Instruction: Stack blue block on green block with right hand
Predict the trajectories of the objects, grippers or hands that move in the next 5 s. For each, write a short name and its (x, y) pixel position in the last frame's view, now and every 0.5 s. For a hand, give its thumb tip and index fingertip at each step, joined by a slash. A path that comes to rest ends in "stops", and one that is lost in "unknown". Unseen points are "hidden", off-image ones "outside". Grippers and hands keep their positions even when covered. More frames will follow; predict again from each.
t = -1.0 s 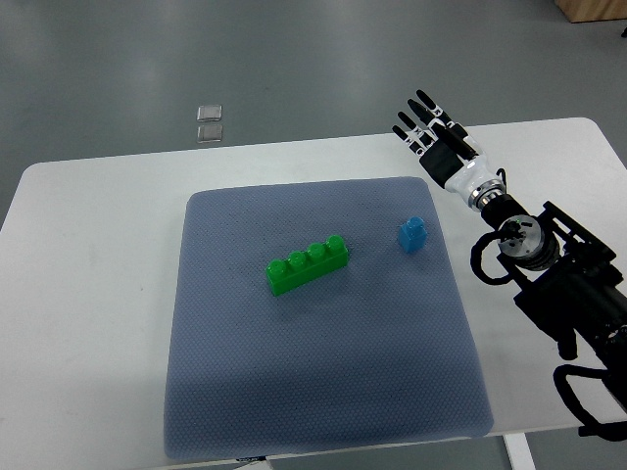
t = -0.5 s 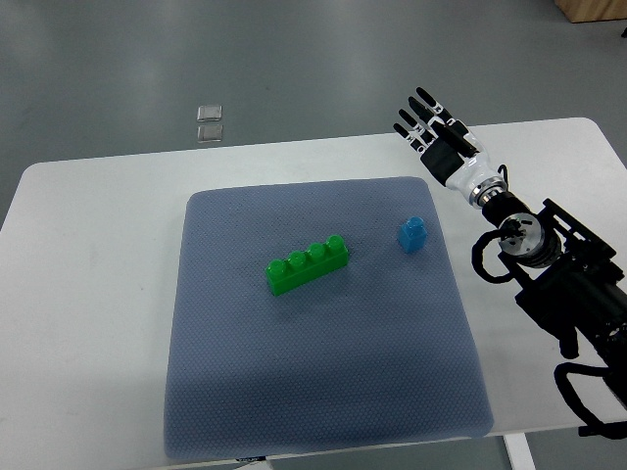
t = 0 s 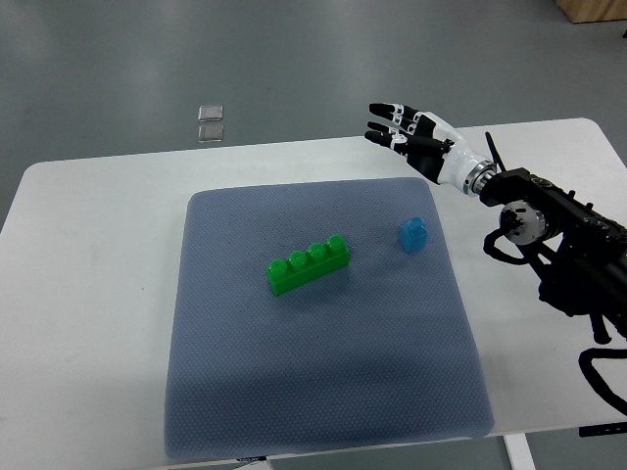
small blue block: (412, 235) (412, 235) (412, 235) (412, 235) (412, 235) (412, 233) (408, 224) (405, 216) (384, 208) (338, 204) (318, 221)
black and white robot hand: (395, 147)/(370, 107) (407, 184)/(383, 148) (420, 221)/(396, 189) (426, 244)/(402, 215) (427, 248)/(404, 220) (424, 241)/(403, 219) (420, 232)/(401, 211) (417, 223)/(398, 203) (396, 216)/(377, 196) (350, 212)/(330, 190) (331, 229)/(311, 206)

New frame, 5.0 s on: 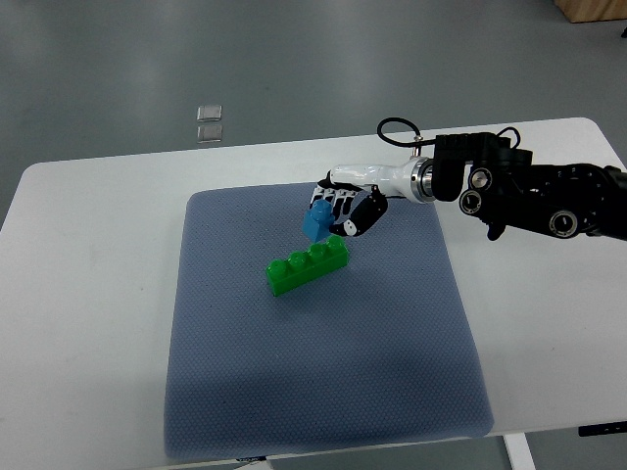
small blue block: (318, 221) (315, 226) (314, 233) (313, 246) (315, 242) (315, 246) stops
black and white robot hand: (331, 229)/(311, 206) (327, 234)/(307, 211) (327, 240)/(306, 217) (326, 252)/(306, 230) (327, 249)/(307, 226) (327, 254)/(307, 230) (327, 256)/(309, 233) (344, 252)/(322, 224) (360, 248)/(336, 215) (358, 175)/(349, 140) (355, 123)/(357, 88)

